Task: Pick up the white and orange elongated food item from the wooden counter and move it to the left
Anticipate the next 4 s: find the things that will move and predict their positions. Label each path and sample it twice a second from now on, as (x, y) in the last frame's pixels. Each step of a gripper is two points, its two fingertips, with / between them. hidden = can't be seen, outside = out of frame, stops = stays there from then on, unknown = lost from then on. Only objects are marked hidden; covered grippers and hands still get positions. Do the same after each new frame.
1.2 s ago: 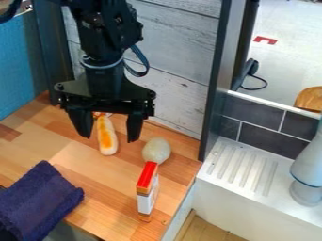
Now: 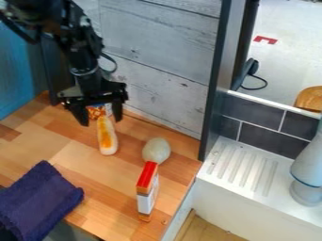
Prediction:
white and orange hot dog: (107, 134) (107, 134) (107, 134) (107, 134) (107, 134) (104, 132) (105, 107) (44, 107) (13, 120)
black robot gripper: (86, 126)/(118, 121) (92, 126)/(124, 127) (92, 130)/(124, 132) (92, 138)/(123, 140) (91, 146)/(121, 148) (92, 145)/(115, 146) (93, 123)/(119, 123) (29, 120)/(48, 125) (0, 130)/(9, 139)

